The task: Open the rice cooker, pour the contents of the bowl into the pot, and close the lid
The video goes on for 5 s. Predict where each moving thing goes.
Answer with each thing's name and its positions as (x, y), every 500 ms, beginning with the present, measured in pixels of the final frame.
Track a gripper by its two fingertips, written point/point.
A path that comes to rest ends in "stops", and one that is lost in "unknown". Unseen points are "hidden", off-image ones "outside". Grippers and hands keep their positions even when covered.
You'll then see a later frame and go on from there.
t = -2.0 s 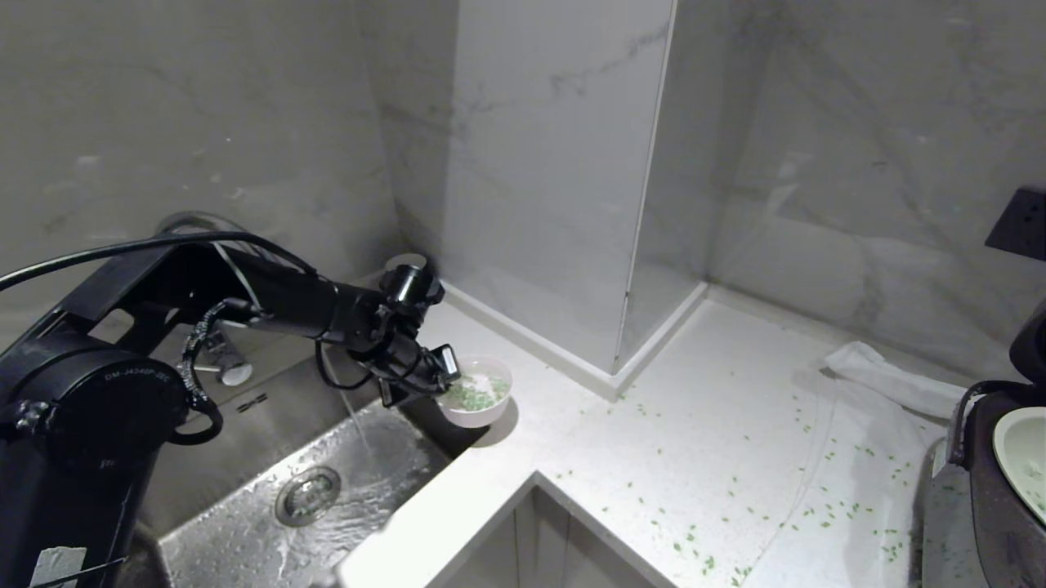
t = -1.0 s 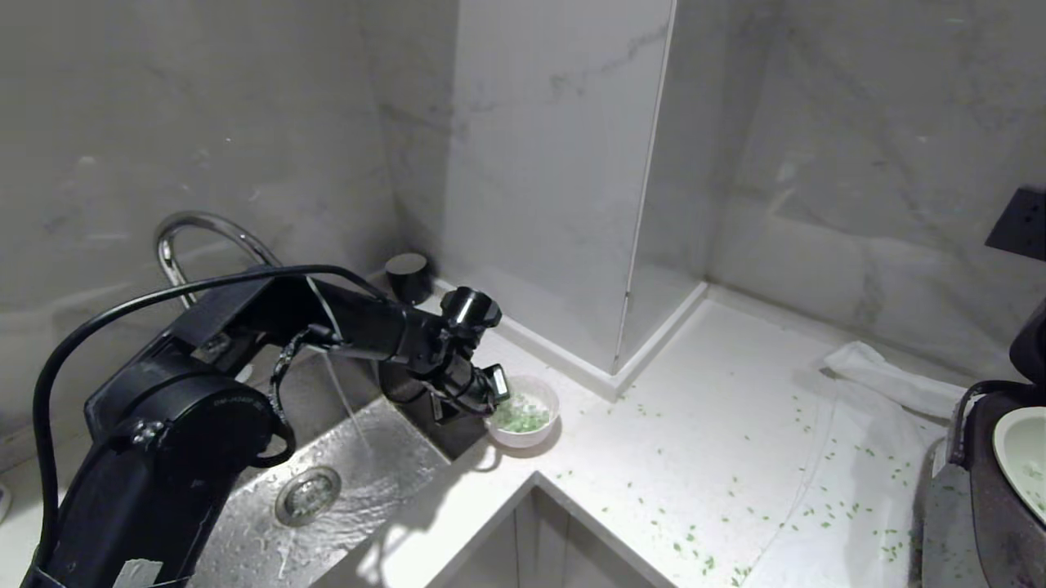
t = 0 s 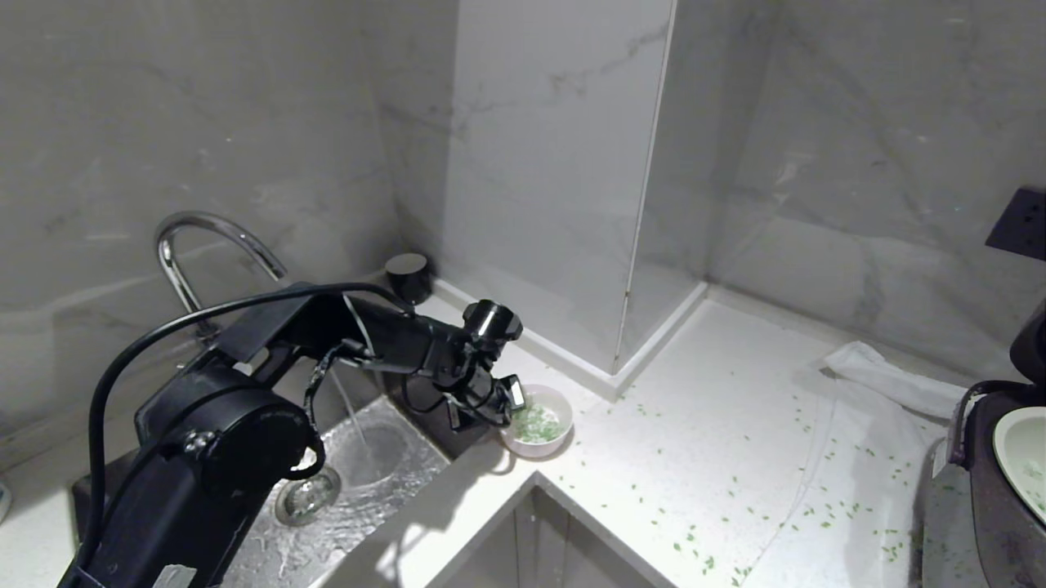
robot's left gripper: (504, 416)/(507, 415) (509, 416)/(512, 414) (506, 414)/(523, 409) (479, 414)/(524, 397) (444, 394)/(501, 370) (370, 399)/(433, 367) (313, 404)/(338, 391) (257, 397)/(260, 395) (205, 381)/(208, 379) (180, 372)/(184, 370) (179, 367)/(182, 365)

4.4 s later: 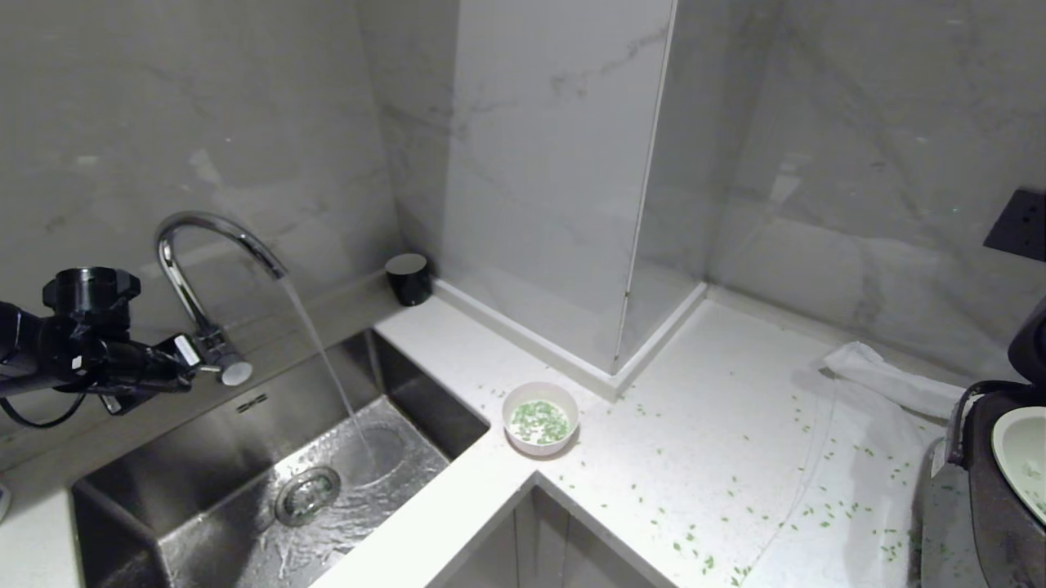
small pink bowl of rice: (539, 420) (539, 420) (539, 420) (539, 420) (539, 420) (539, 420) (539, 420) (539, 420) (539, 420) (539, 420) (537, 395)
brown rice cooker: (1005, 466) (1005, 466) (1005, 466) (1005, 466) (1005, 466) (1005, 466) (1005, 466) (1005, 466) (1005, 466) (1005, 466) (990, 436)
robot's left gripper: (184, 375)/(188, 373) (177, 368)/(181, 366) (178, 362)/(181, 360) (183, 358)/(186, 356) (206, 320)/(209, 318) (195, 302)/(200, 301) (74, 313)/(80, 312) outside outside outside outside

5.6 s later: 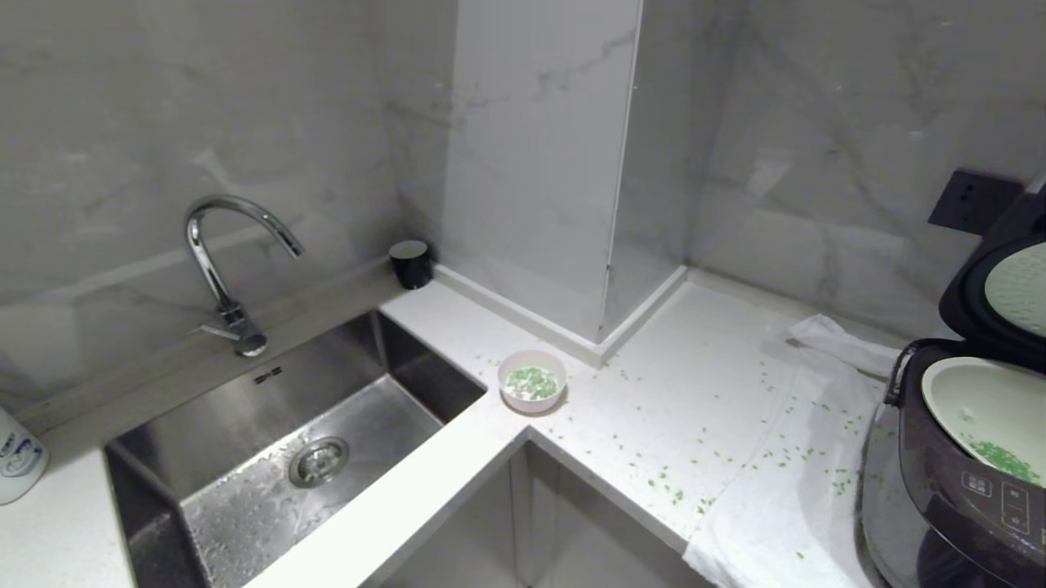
small pink bowl of rice: (531, 381) (384, 408) (238, 454) (106, 514) hidden hidden hidden hidden hidden hidden hidden
brown rice cooker: (977, 418) (829, 377) (679, 351) (555, 343) (496, 353) (495, 378) (494, 400) stops

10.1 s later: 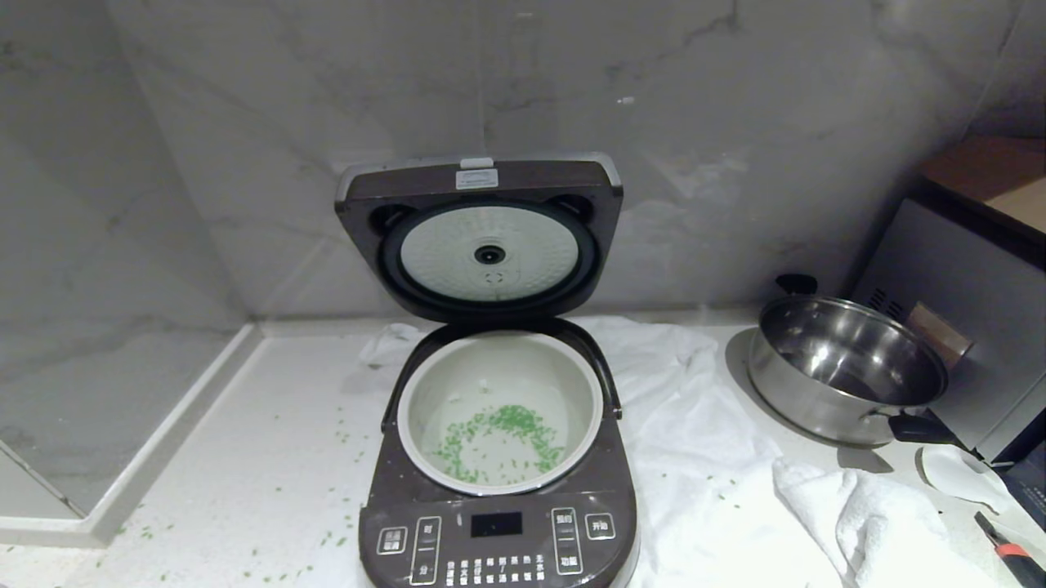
small pink bowl of rice: hidden hidden hidden (46, 583) (78, 585) (95, 586) hidden hidden (184, 577) (216, 561) (240, 525)
robot's left gripper: outside outside outside outside outside outside outside outside outside outside (200, 538)/(206, 535)

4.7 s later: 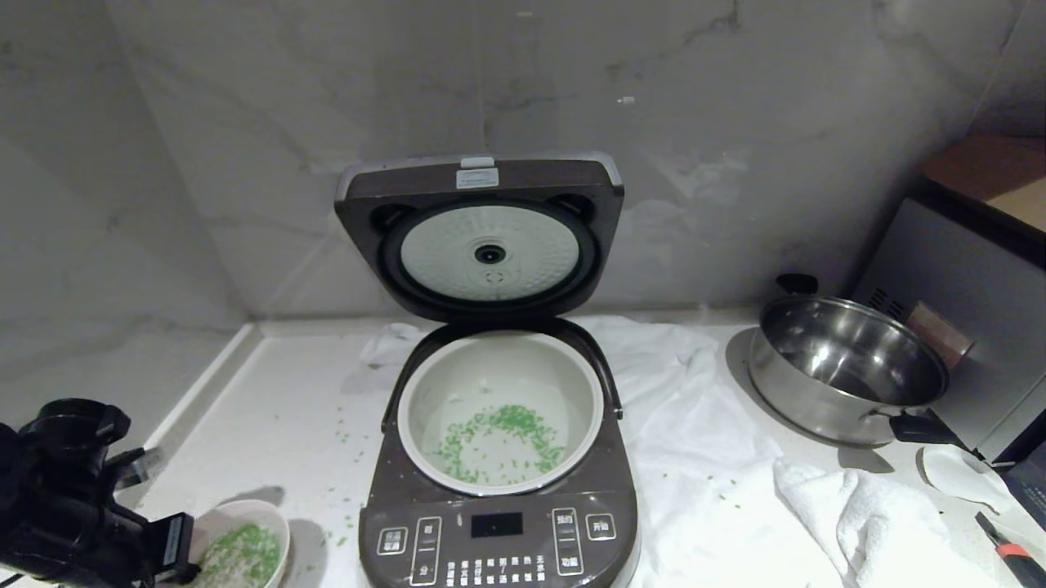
small pink bowl of rice: (227, 555) (247, 510) (267, 464) (288, 428) (310, 397) (341, 385) (376, 381) (414, 399) (436, 413) stops
robot's left gripper: (188, 579)/(194, 576) (209, 518)/(215, 516) (231, 473)/(237, 471) (255, 433)/(260, 431) (270, 405)/(276, 403) (311, 390)/(317, 389) (339, 388)/(345, 387) (379, 407)/(385, 406) (390, 415)/(396, 414) stops

